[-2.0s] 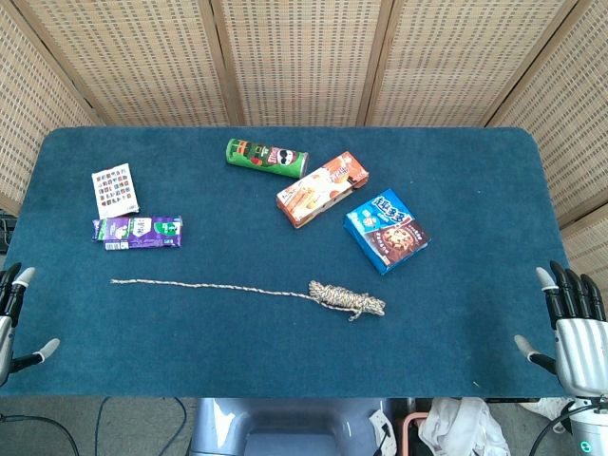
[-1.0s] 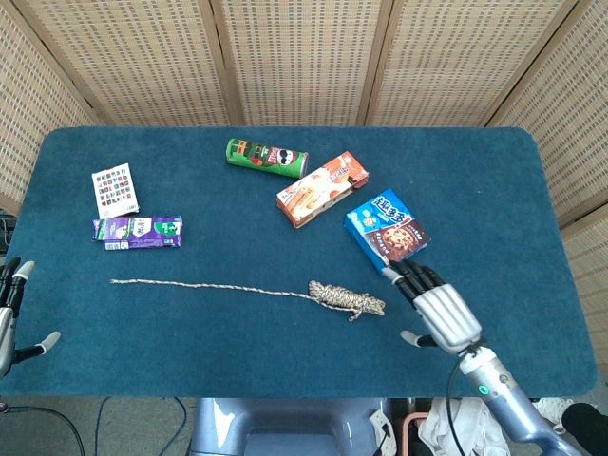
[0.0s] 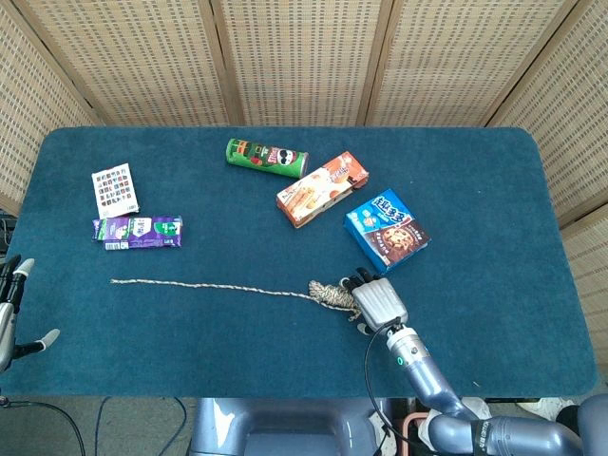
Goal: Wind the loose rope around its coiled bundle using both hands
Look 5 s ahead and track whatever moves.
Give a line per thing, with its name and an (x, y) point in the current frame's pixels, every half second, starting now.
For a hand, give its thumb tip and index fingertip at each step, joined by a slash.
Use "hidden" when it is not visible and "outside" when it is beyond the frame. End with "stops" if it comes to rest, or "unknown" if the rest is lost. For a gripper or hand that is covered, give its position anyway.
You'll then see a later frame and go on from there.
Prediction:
beige coiled rope: (317, 294) (317, 294) (318, 297) (321, 297) (323, 299) (325, 301) (326, 302) (323, 302) (322, 302) (314, 291) (306, 268)
left robot hand: (57, 331)/(32, 260) (58, 331)/(33, 260) (56, 330)/(31, 259) (58, 324)/(39, 254) (94, 304)/(94, 255) (137, 291)/(142, 263) (167, 286)/(172, 270) (169, 283)/(172, 274) (170, 283)/(171, 278) (166, 283)/(168, 278) (176, 288)/(179, 282)
right robot hand: (359, 326)/(342, 282) (356, 320)/(345, 284) (354, 315)/(347, 285) (360, 310)/(349, 283) (364, 311)/(353, 285) (367, 313)/(355, 287) (367, 314)/(355, 289) (364, 314)/(352, 289) (363, 314)/(351, 288) (351, 303)/(341, 275) (338, 280)/(329, 252)

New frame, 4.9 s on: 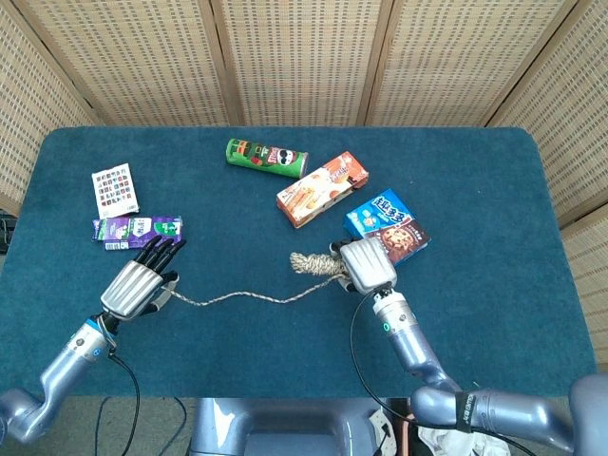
beige coiled rope: (308, 267) (300, 271) (292, 276) (292, 277) (295, 279) (283, 302) (268, 299) (271, 264) (276, 221) (280, 203) (280, 214)
left robot hand: (171, 292)/(174, 286) (198, 273)/(200, 266) (230, 235)/(231, 228) (260, 214)/(260, 207) (273, 199)/(273, 193) (229, 151)/(227, 144) (205, 151)/(203, 145) (184, 174)/(182, 169) (187, 206)/(186, 200) (198, 247)/(198, 241) (208, 258)/(208, 252)
right robot hand: (339, 279)/(332, 251) (331, 283)/(320, 255) (322, 289)/(308, 262) (319, 291)/(305, 264) (316, 295)/(303, 270) (313, 313)/(295, 290) (294, 313)/(283, 287) (287, 283)/(282, 256) (292, 244)/(294, 214) (296, 223)/(303, 194) (300, 233)/(302, 205)

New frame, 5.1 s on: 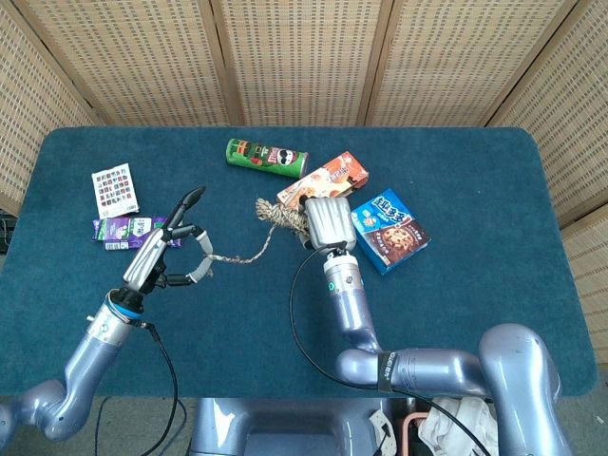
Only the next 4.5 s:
beige coiled rope: (280, 218) (274, 235) (264, 259) (254, 279) (246, 283) (246, 270) (254, 250) (263, 227) (267, 217) (269, 219)
left robot hand: (210, 258)/(210, 253) (233, 244)/(233, 238) (269, 215)/(268, 209) (248, 178)/(245, 173) (228, 174)/(226, 169) (225, 195)/(224, 190) (225, 212)/(224, 207) (224, 226)/(223, 221) (226, 234)/(225, 229) (215, 243)/(200, 187)
right robot hand: (300, 237)/(301, 208) (294, 249)/(289, 222) (282, 273)/(271, 245) (276, 294)/(263, 268) (265, 299)/(255, 273) (259, 288)/(254, 260) (264, 270)/(263, 241) (274, 247)/(278, 217) (278, 237)/(283, 207) (281, 239)/(285, 209)

